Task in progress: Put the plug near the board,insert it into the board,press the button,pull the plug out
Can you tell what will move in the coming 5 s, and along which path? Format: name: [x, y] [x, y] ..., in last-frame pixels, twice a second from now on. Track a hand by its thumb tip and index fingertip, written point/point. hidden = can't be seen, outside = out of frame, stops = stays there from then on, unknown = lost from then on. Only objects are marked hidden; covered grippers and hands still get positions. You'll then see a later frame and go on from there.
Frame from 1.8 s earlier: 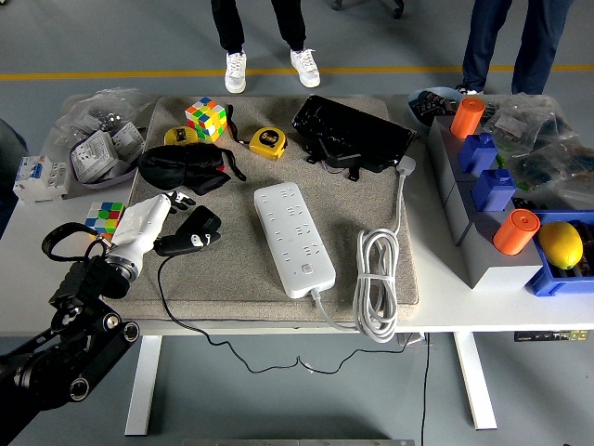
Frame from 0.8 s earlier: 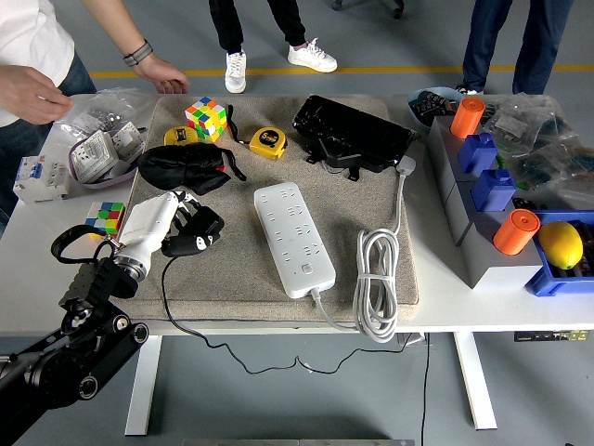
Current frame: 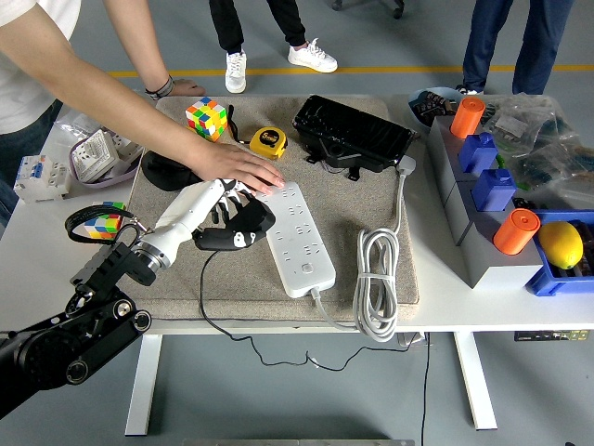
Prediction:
black power adapter plug: [251, 221] [273, 224] [275, 229] [269, 229] [263, 232] stops
left robot hand: [262, 234]/[252, 202] [283, 239]/[278, 202] [286, 243]/[282, 206] [280, 244]/[276, 208] [273, 246]/[270, 210] [274, 248]/[270, 213] [271, 249]/[267, 213] [270, 250]/[266, 213] [268, 250]/[264, 213] [268, 250]/[264, 213] [265, 251]/[266, 209]

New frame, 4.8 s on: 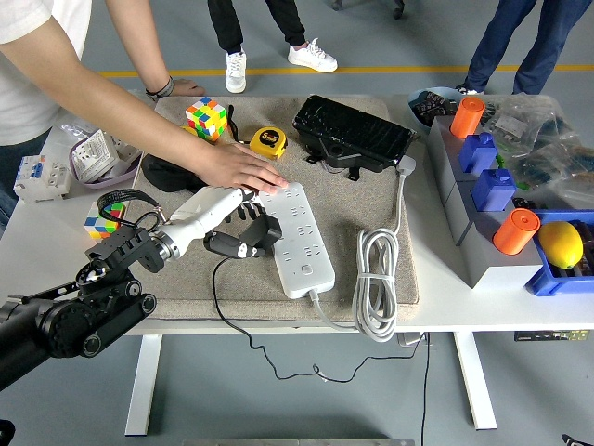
black power adapter plug: [260, 235] [261, 235] [261, 235] [261, 235] [262, 234] [264, 232] [267, 230] [272, 228] [271, 232] stops
left robot hand: [265, 252]/[264, 212] [265, 251]/[269, 204] [284, 229]/[277, 182] [272, 239]/[262, 203] [272, 249]/[263, 216] [280, 252]/[267, 217] [289, 252]/[275, 216] [298, 250]/[286, 213] [303, 249]/[296, 215] [312, 254]/[306, 219] [327, 280]/[323, 239]
human hand on the left: [257, 156]/[282, 178] [257, 156]/[283, 178] [257, 156]/[283, 178] [261, 157]/[292, 175] stops

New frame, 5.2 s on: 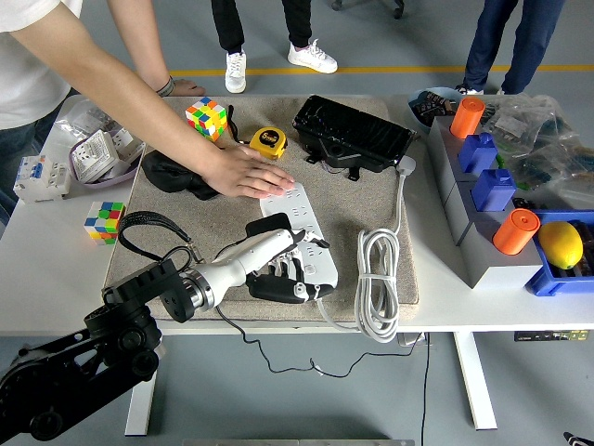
left robot hand: [332, 288]/[329, 245] [300, 319]/[320, 267] [295, 321]/[316, 268] [291, 322]/[314, 269] [304, 310]/[322, 255] [312, 261]/[319, 217] [273, 179]/[270, 159] [224, 144]/[219, 125] [236, 154]/[232, 131] [277, 184]/[274, 152] [298, 262]/[308, 213]

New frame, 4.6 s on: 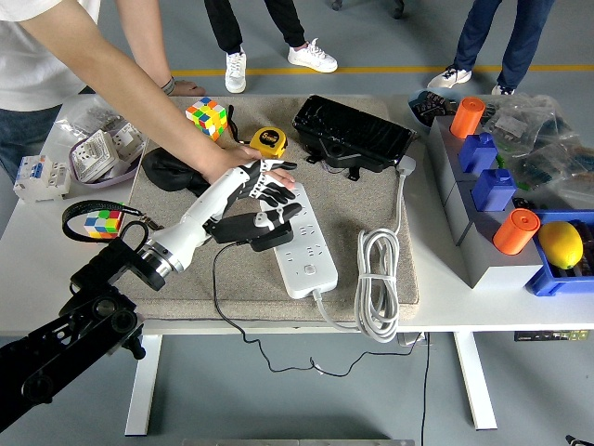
left robot hand: [301, 207]/[296, 166] [298, 282]/[312, 231] [297, 311]/[317, 260] [295, 319]/[317, 271] [294, 319]/[316, 272] [294, 316]/[315, 272] [294, 314]/[315, 271] [303, 290]/[320, 245] [312, 256]/[316, 209] [310, 245]/[300, 194] [296, 246]/[286, 196]

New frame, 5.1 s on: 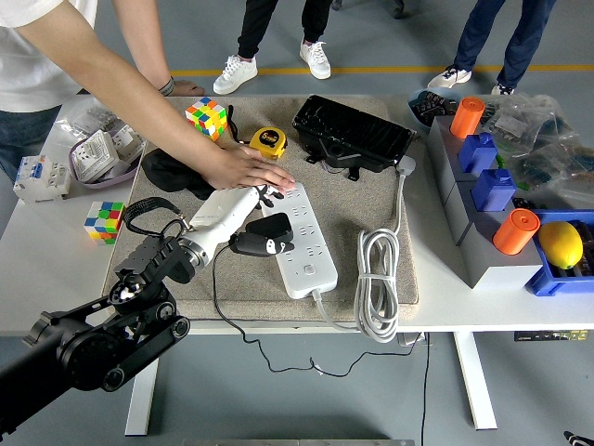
black power adapter plug: [269, 232] [269, 232] [270, 231] [272, 225] [265, 210] [226, 210] [220, 229] [218, 232] [216, 238] stops
left robot hand: [293, 246]/[283, 197] [287, 246]/[278, 205] [283, 246]/[275, 210] [286, 241]/[275, 206] [280, 225]/[267, 190] [243, 225]/[227, 190] [235, 242]/[221, 208] [233, 246]/[220, 214] [233, 239]/[219, 199] [188, 160]/[174, 135] [157, 158]/[138, 142]
human hand on the right: [169, 97]/[197, 95] [169, 97]/[197, 95] [169, 97]/[197, 95] [169, 97]/[197, 95] [169, 97]/[197, 95] [169, 97]/[197, 95] [169, 97]/[197, 95] [162, 97]/[196, 95] [66, 37]/[74, 44] outside outside

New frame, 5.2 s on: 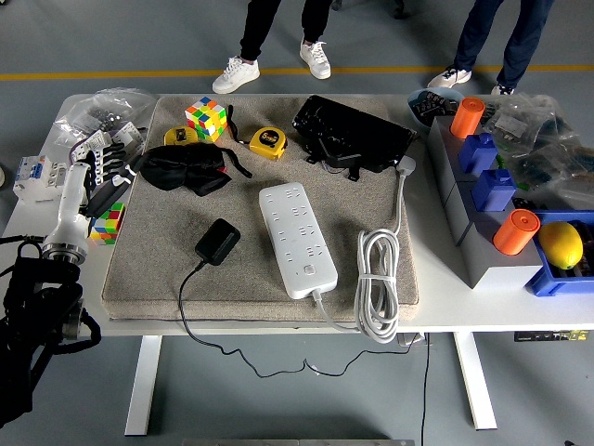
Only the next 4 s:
left robot hand: [145, 157]/[123, 145] [138, 155]/[119, 142] [139, 150]/[120, 138] [140, 146]/[123, 134] [143, 145]/[127, 134] [145, 144]/[129, 134] stops

